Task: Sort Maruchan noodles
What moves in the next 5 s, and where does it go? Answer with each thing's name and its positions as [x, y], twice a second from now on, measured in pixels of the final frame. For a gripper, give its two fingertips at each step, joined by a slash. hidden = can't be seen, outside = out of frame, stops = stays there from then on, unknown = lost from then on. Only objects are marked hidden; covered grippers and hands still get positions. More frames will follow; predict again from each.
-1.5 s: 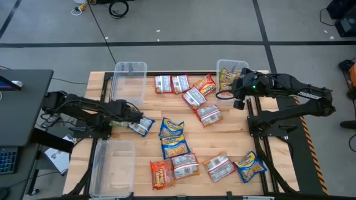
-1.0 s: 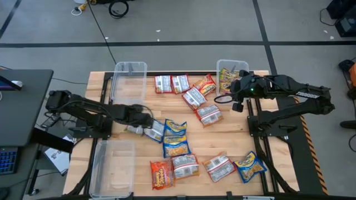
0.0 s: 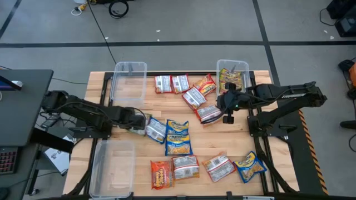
yellow-green noodle packet: [140, 124] [157, 122] [173, 121] [180, 121] [180, 121] [193, 119] [201, 120] [201, 121] [202, 120] [201, 117] [209, 104]
blue and white noodle packet: [156, 131] [176, 131] [195, 132] [204, 132] [209, 134] [217, 135] [221, 135] stops
blue and yellow noodle packet: [177, 129] [201, 134] [226, 138] [235, 140] [235, 140] [236, 143] stops
blue and yellow noodle packet: [179, 145] [191, 148] [204, 151] [209, 153] [212, 155] stops
orange and white noodle packet: [219, 167] [221, 170] [222, 174] [223, 175] stops
orange and white noodle packet: [209, 116] [210, 115] [211, 114] [213, 114] [217, 114] [220, 114] stops
robot's left gripper: [131, 127]/[137, 127] [168, 126]/[171, 127] [160, 119]/[162, 121] [158, 112]/[160, 114] [149, 109]/[150, 112] [147, 112]/[149, 115] [147, 112]/[149, 116] [147, 109]/[149, 112] [147, 109]/[149, 113] [148, 107]/[149, 111] [148, 110]/[149, 116]
robot's right gripper: [216, 107]/[216, 101] [198, 117]/[198, 112] [183, 129]/[184, 124] [194, 133]/[194, 128] [182, 128]/[182, 123] [202, 129]/[201, 124] [195, 124]/[199, 121] [190, 122]/[196, 119] [195, 125]/[198, 122] [193, 121]/[193, 120] [195, 104]/[195, 104]

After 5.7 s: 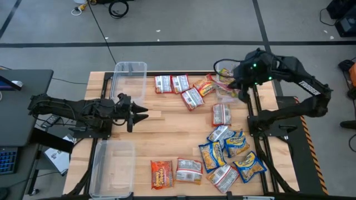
robot's right gripper: [228, 88]/[228, 88] [231, 87]/[231, 87] [236, 91]/[236, 91] [237, 95]/[237, 95] [233, 91]/[233, 91] [234, 88]/[234, 88] [232, 93]/[232, 93] [233, 96]/[233, 96] [234, 98]/[235, 93] [224, 87]/[227, 79] [193, 101]/[197, 94]

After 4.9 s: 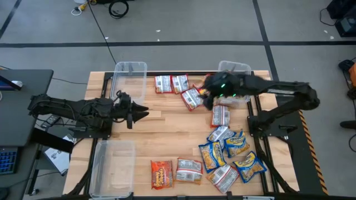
red and white noodle packet: [192, 98] [192, 98] [192, 98] [191, 97] [186, 99] [187, 92] [191, 83] [181, 83] [175, 83] stops
robot's left gripper: [149, 109]/[150, 113] [149, 106]/[148, 110] [134, 87]/[135, 92] [125, 81]/[125, 88] [125, 79]/[125, 88] [151, 89]/[152, 102] [169, 93]/[169, 105] [181, 92]/[176, 102] [175, 86]/[168, 97] [178, 85]/[170, 95] [181, 83]/[173, 93]
robot's right gripper: [197, 96]/[200, 89] [185, 105]/[190, 98] [187, 110]/[191, 102] [192, 109]/[195, 104] [189, 106]/[189, 105] [192, 101]/[192, 101] [201, 86]/[201, 86] [193, 86]/[193, 86] [183, 87]/[183, 87] [184, 86]/[184, 86] [181, 89]/[181, 89]

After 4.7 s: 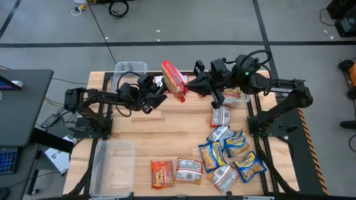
red and white noodle packet: [174, 81] [172, 83] [170, 84] [168, 85] [165, 84] [156, 72] [143, 80] [130, 88] [127, 88] [127, 83] [129, 81]
robot's left gripper: [176, 86]/[166, 97] [179, 85]/[170, 95] [183, 87]/[173, 97] [173, 89]/[161, 100] [174, 89]/[168, 93] [158, 72]/[157, 75] [120, 83]/[123, 87] [124, 93]/[125, 98] [126, 93]/[126, 97] [124, 86]/[125, 91] [128, 78]/[130, 82]
robot's right gripper: [184, 85]/[184, 85] [181, 90]/[181, 90] [183, 89]/[183, 89] [179, 87]/[179, 87] [182, 88]/[181, 83] [205, 82]/[205, 74] [198, 91]/[199, 83] [198, 92]/[199, 84] [199, 94]/[200, 86] [199, 94]/[200, 86] [200, 97]/[200, 89]

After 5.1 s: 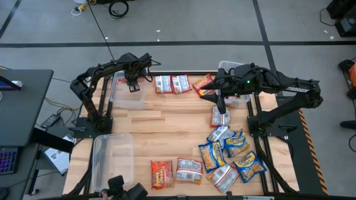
red and white noodle packet: [130, 81] [132, 84] [133, 91] [133, 92] [133, 92] [135, 92] stops
robot's left gripper: [129, 78]/[130, 83] [128, 74]/[130, 82] [126, 74]/[128, 82] [131, 87]/[134, 93] [131, 89]/[135, 95] [130, 92]/[134, 97] [133, 92]/[135, 98] [137, 93]/[137, 93] [132, 92]/[132, 92] [133, 88]/[135, 90] [133, 86]/[135, 92]
robot's right gripper: [200, 97]/[201, 89] [200, 101]/[201, 93] [201, 103]/[201, 95] [201, 104]/[202, 96] [202, 105]/[203, 97] [198, 107]/[200, 99] [194, 112]/[195, 104] stops

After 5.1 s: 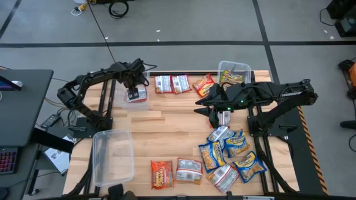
clear plastic bin: [113, 157] [113, 157] [113, 157] [113, 157] [115, 156] [132, 146] [150, 139] stops
robot's left gripper: [133, 85]/[135, 91] [128, 87]/[132, 91] [116, 100]/[120, 104] [107, 135]/[110, 139] [120, 140]/[124, 145] [155, 132]/[158, 137] [157, 107]/[161, 113] [134, 82]/[137, 86] [134, 86]/[136, 91] [137, 90]/[139, 96] [141, 91]/[142, 96]
robot's right gripper: [194, 111]/[196, 104] [196, 113]/[198, 106] [196, 113]/[197, 105] [196, 112]/[197, 105] [196, 112]/[197, 105] [196, 113]/[197, 105] [195, 112]/[196, 104] [194, 108]/[196, 101] [193, 98]/[196, 92] stops

